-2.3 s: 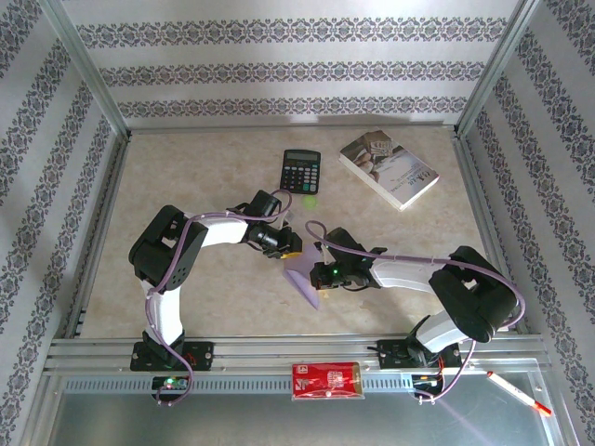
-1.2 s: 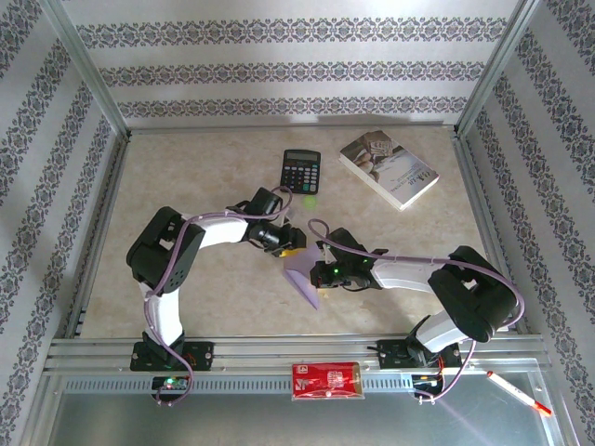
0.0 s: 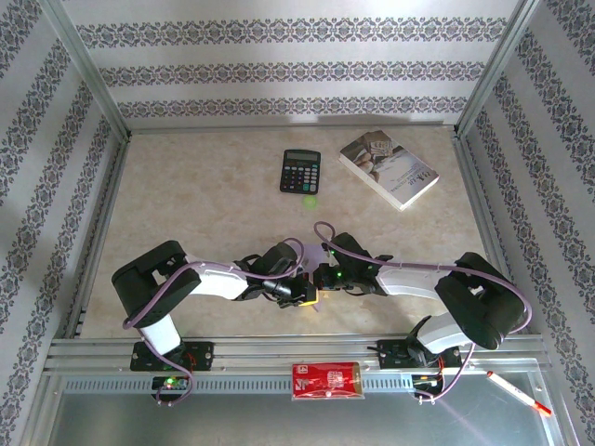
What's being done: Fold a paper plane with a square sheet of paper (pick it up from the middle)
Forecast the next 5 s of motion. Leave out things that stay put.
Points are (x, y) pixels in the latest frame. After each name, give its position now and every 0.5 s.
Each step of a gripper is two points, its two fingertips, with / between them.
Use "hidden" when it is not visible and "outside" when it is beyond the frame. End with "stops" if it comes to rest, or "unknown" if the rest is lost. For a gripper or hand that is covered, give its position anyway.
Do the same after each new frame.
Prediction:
robot's left gripper: (317, 300)/(317, 300) (319, 298)/(319, 298) (320, 301)/(320, 301) (318, 303)/(318, 303) (317, 312)/(317, 312) (306, 297)/(307, 297) (309, 277)/(309, 277) (301, 286)/(302, 285) (303, 278)/(304, 277) (298, 278)/(299, 278) (299, 279)/(299, 279)

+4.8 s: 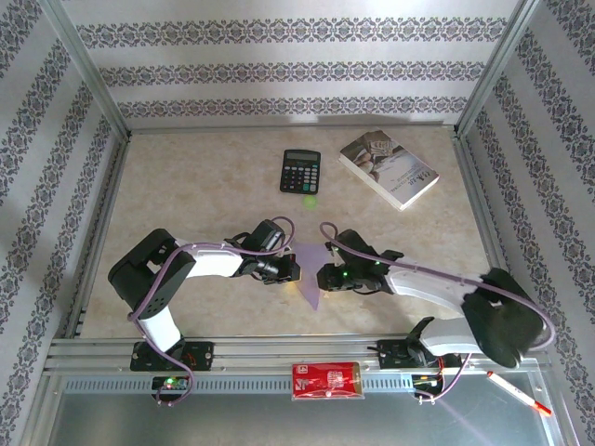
robot's left gripper: (299, 279)/(299, 279) (299, 279)/(299, 279) (299, 278)/(299, 278) (300, 279)/(300, 279) (300, 277)/(303, 277) (311, 295)/(311, 295) (305, 286)/(305, 286) (292, 267)/(293, 267) (284, 268)/(292, 265) (286, 278)/(297, 273) (282, 272)/(296, 268)
robot's right gripper: (320, 282)/(326, 281) (302, 298)/(304, 297) (304, 301)/(304, 301) (313, 310)/(313, 310) (314, 310)/(314, 310) (315, 310)/(315, 310) (316, 310)/(316, 310) (318, 310)/(318, 310) (330, 280)/(334, 281) (322, 279)/(325, 279) (314, 276)/(318, 276)

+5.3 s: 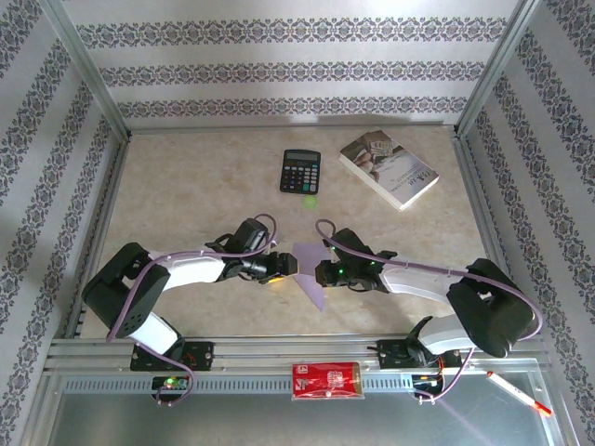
purple folded paper: (311, 271) (311, 271) (311, 270) (311, 269) (311, 269) (310, 269) (307, 269) (302, 268) (297, 268) stops
robot's left gripper: (284, 276)/(298, 272) (288, 279)/(301, 274) (289, 273)/(301, 268) (294, 268)/(305, 264) (290, 269)/(301, 265) (295, 269)/(303, 266) (296, 267)/(296, 266) (288, 265)/(288, 265) stops
robot's right gripper: (318, 276)/(320, 276) (319, 279)/(320, 279) (318, 279)/(319, 279) (318, 279)/(319, 279) (318, 279)/(318, 279) (318, 279)/(318, 279) (316, 278)/(321, 277) (298, 285)/(309, 281) (290, 289)/(303, 283) (292, 286)/(303, 282) (297, 287)/(307, 283)

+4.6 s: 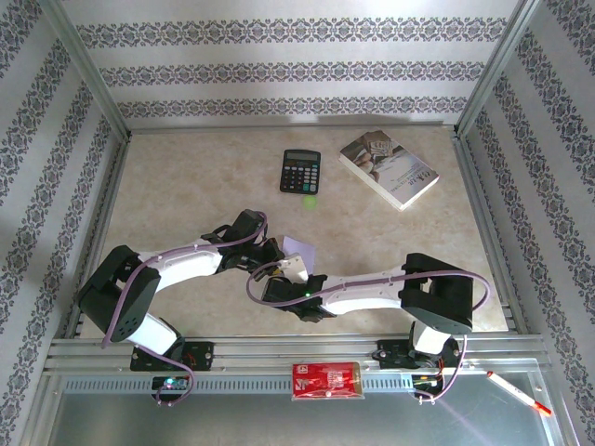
robot's left gripper: (287, 266)/(287, 266) (287, 267)/(287, 267) (287, 267)/(287, 267) (280, 260)/(286, 255) (288, 265)/(291, 263) (304, 268)/(306, 267) (309, 268)/(311, 267) stops
robot's right gripper: (295, 287)/(305, 283) (297, 287)/(307, 283) (300, 285)/(304, 284) (306, 289)/(308, 288) (305, 291)/(308, 290) (305, 290)/(308, 290) (304, 289)/(309, 289) (306, 290)/(312, 290) (312, 290)/(316, 291) (314, 291)/(320, 292) (318, 292)/(322, 293)

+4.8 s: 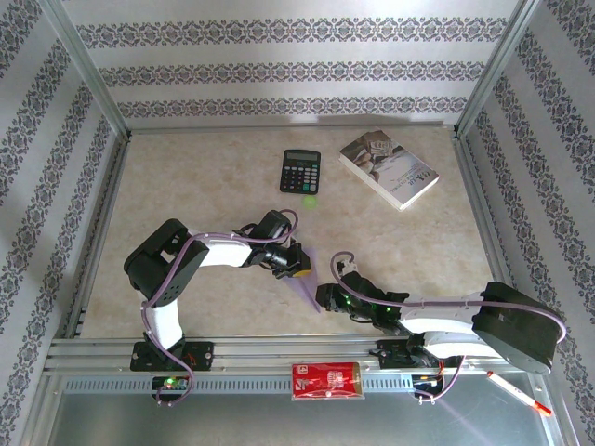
robot's right gripper: (318, 292)/(323, 293) (317, 292)/(322, 293) (318, 294)/(323, 295) (309, 292)/(314, 292) (310, 290)/(317, 290) (301, 292)/(304, 292) (299, 299)/(302, 298) (296, 308)/(299, 307) (295, 315)/(297, 315) (297, 311)/(299, 310) (294, 316)/(296, 316)

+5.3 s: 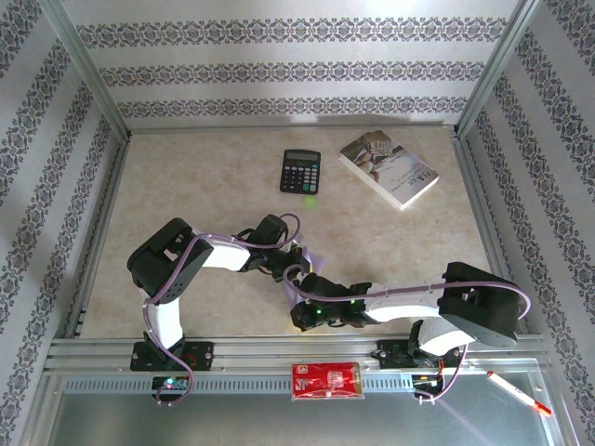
robot's left gripper: (311, 275)/(311, 275) (311, 276)/(311, 276) (311, 276)/(311, 276) (310, 276)/(310, 276) (306, 274)/(306, 274) (306, 274)/(306, 274) (304, 273)/(306, 273) (303, 279)/(303, 279) (308, 288)/(308, 288) (304, 280)/(304, 280) (299, 266)/(299, 266)
robot's right gripper: (294, 319)/(295, 319) (295, 313)/(296, 313) (293, 300)/(294, 299) (299, 308)/(300, 308) (310, 303)/(311, 303) (308, 302)/(309, 302) (309, 304)/(309, 304) (311, 305)/(311, 305) stops

